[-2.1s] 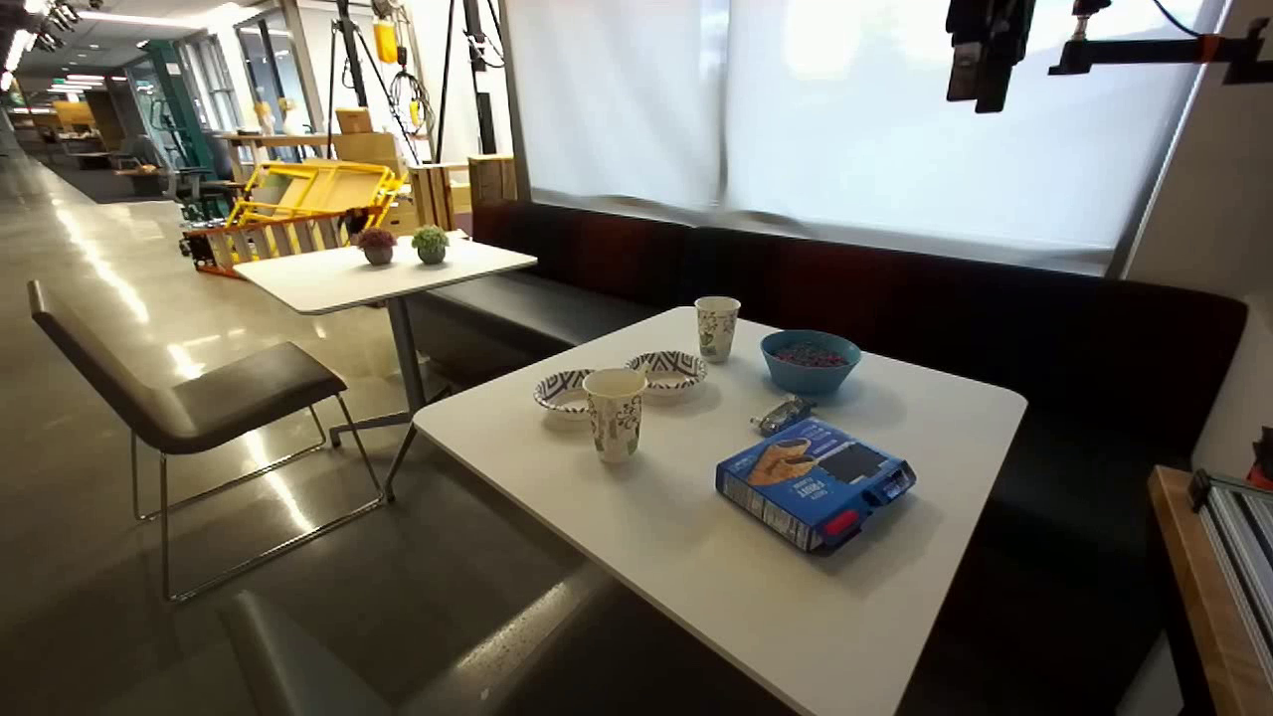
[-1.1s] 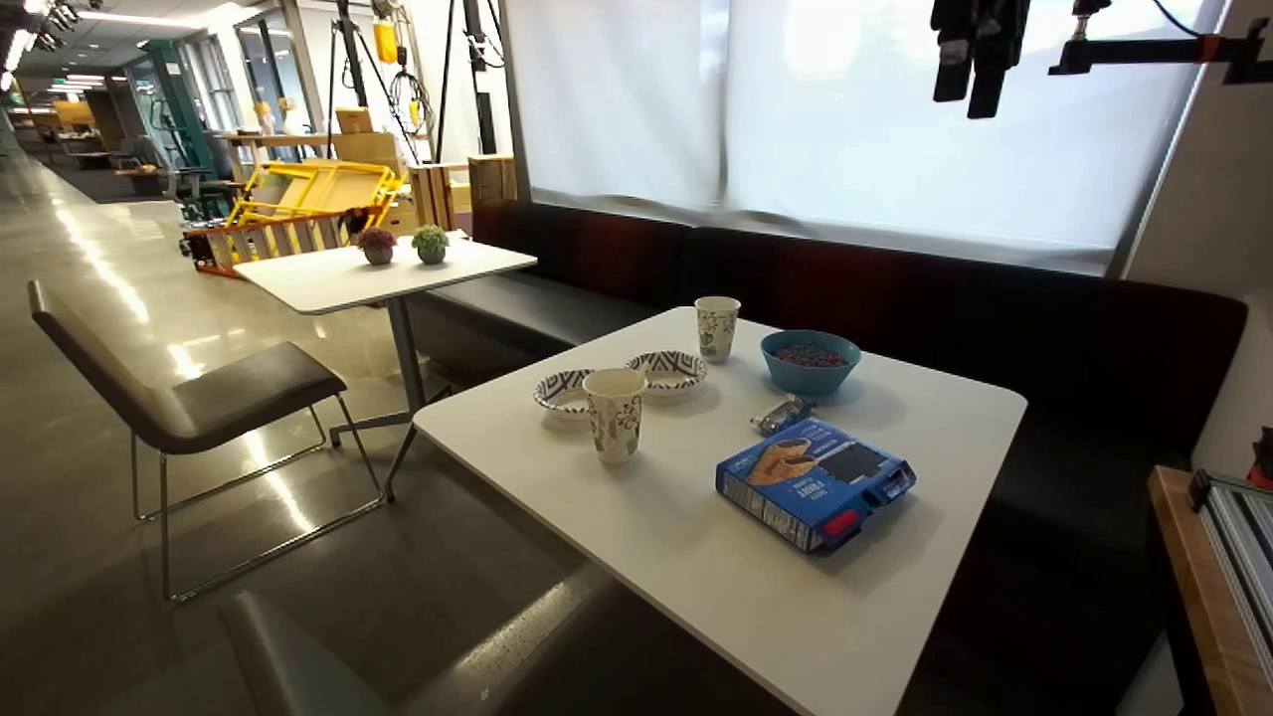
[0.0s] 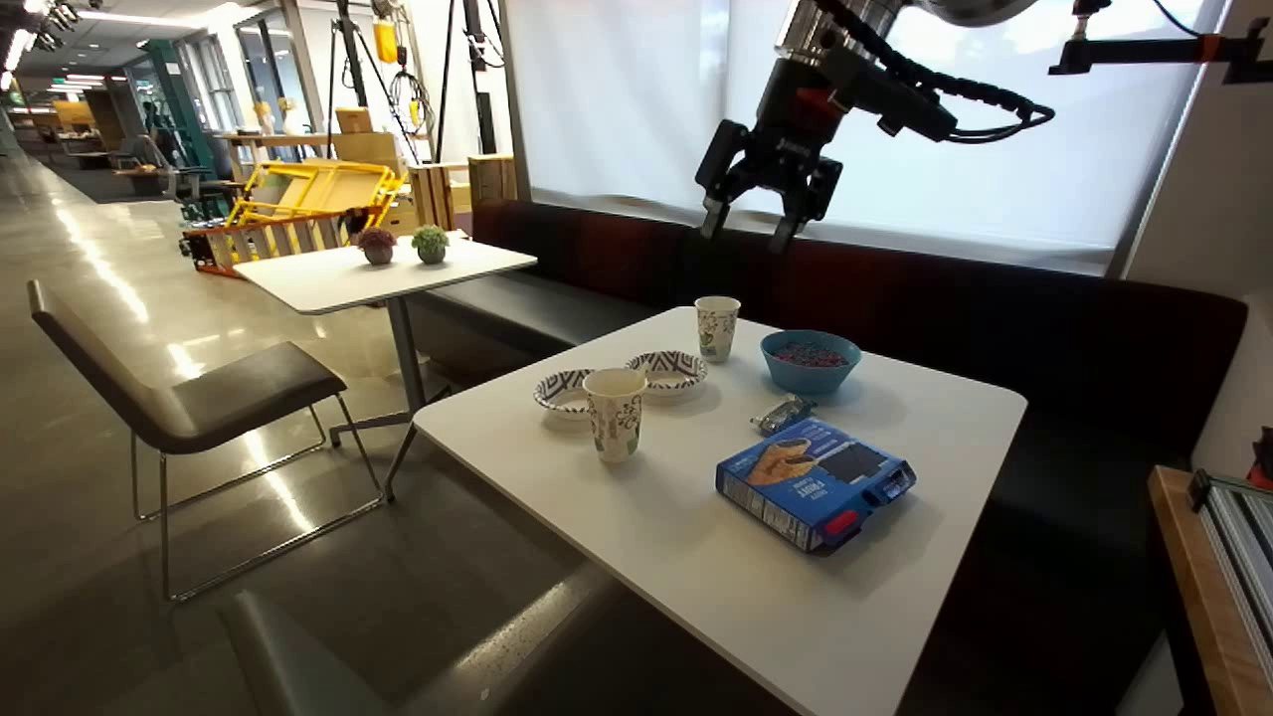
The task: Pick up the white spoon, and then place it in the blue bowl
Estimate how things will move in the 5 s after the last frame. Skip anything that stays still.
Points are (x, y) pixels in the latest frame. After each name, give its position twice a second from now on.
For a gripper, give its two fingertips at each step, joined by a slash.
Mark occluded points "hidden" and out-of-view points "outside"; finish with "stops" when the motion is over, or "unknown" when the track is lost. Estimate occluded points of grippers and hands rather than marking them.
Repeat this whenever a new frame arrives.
gripper: (773, 253)/(711, 241) (772, 252)/(710, 240) (763, 273)/(717, 273) (724, 305)/(681, 308) (701, 338)/(656, 341) (696, 341)/(650, 344) (698, 342)/(652, 345) (689, 352)/(644, 355) (671, 368)/(643, 370) (665, 366)/(636, 367) (659, 367)/(632, 366)

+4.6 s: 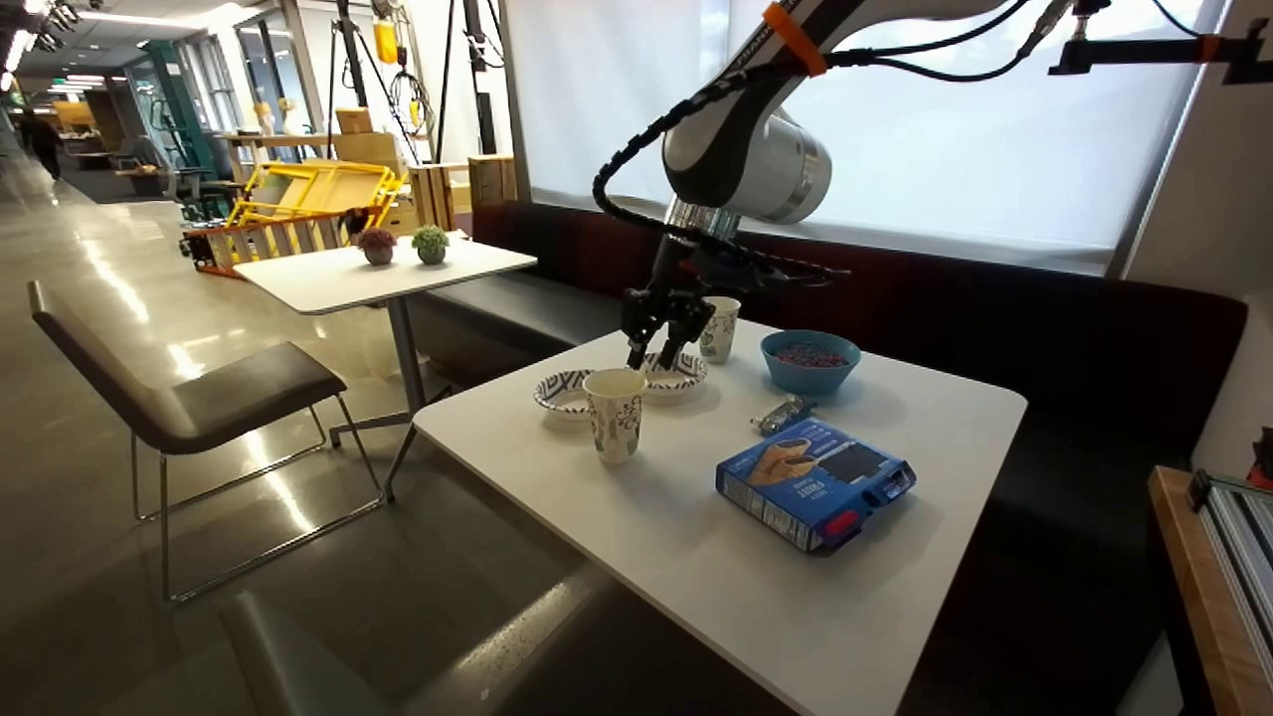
white plastic spoon: (623, 406) (623, 406) (622, 406) (618, 406) (615, 403) (626, 363) (642, 311) (708, 271) (768, 284) (807, 284) (837, 288)
gripper: (663, 366)/(635, 367) (658, 368)/(631, 367) (647, 371)/(629, 369) (637, 369)/(631, 368) (633, 368)/(630, 367) (634, 342)/(631, 342) (658, 282)/(655, 280) (736, 226)/(734, 224) (821, 265)/(819, 264) (831, 254)/(829, 253) (872, 259)/(870, 258)

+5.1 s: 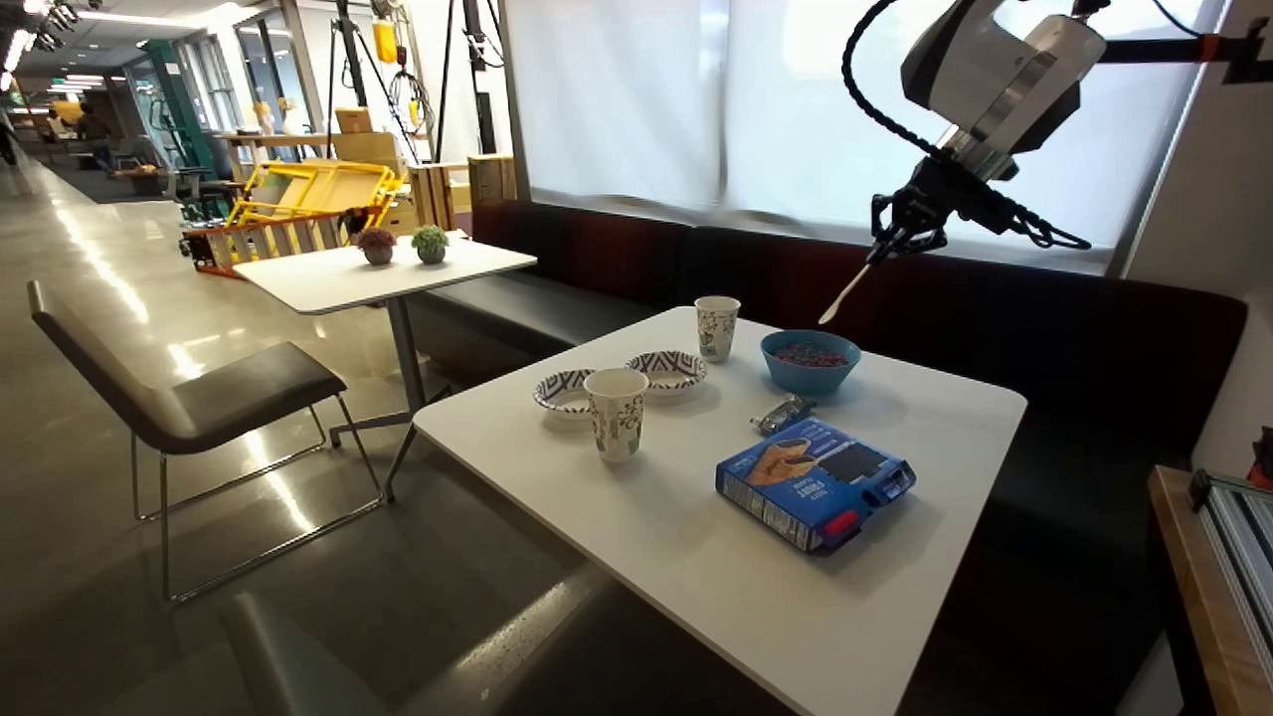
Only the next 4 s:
white plastic spoon: (845, 292) (842, 320) (826, 332) (822, 340) (825, 346) (831, 353) stops
gripper: (873, 265)/(871, 264) (866, 294)/(864, 293) (846, 309)/(844, 308) (845, 320)/(843, 319) (853, 331)/(850, 330) (863, 346)/(861, 344) (892, 350)/(870, 340) (923, 324)/(871, 311) (923, 310)/(875, 310)

